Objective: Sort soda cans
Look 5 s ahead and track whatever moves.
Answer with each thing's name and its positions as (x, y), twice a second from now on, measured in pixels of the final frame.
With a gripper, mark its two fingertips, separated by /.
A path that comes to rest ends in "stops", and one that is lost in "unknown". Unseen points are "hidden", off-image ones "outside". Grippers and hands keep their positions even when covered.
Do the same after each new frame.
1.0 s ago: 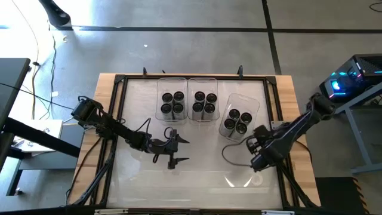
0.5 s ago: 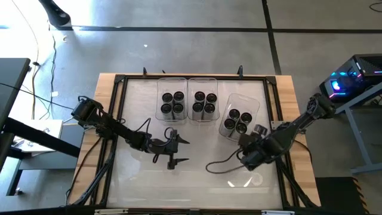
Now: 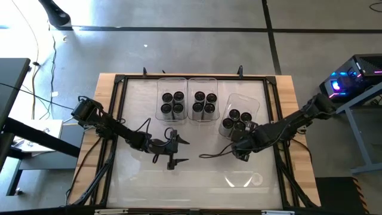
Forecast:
clear plastic bin with four cans: (239, 117) (236, 112) (234, 107) (233, 104) (232, 101) stops
robot's left gripper: (190, 145)/(189, 160) (190, 145)/(189, 160) (190, 145)/(189, 160) (190, 145)/(189, 159) (190, 145)/(189, 159) (190, 144)/(189, 159) (182, 127)/(182, 143) (163, 100)/(164, 105) (153, 105)/(153, 105) (147, 116)/(147, 116) (151, 125)/(151, 125)
robot's right gripper: (239, 144)/(241, 139) (243, 139)/(243, 139) (245, 131)/(245, 131) (241, 122)/(241, 122) (238, 121)/(238, 121) (243, 127)/(243, 120) (242, 138)/(243, 132) (232, 138)/(232, 136) (238, 125)/(238, 125) (239, 130)/(239, 130) (238, 129)/(238, 129)

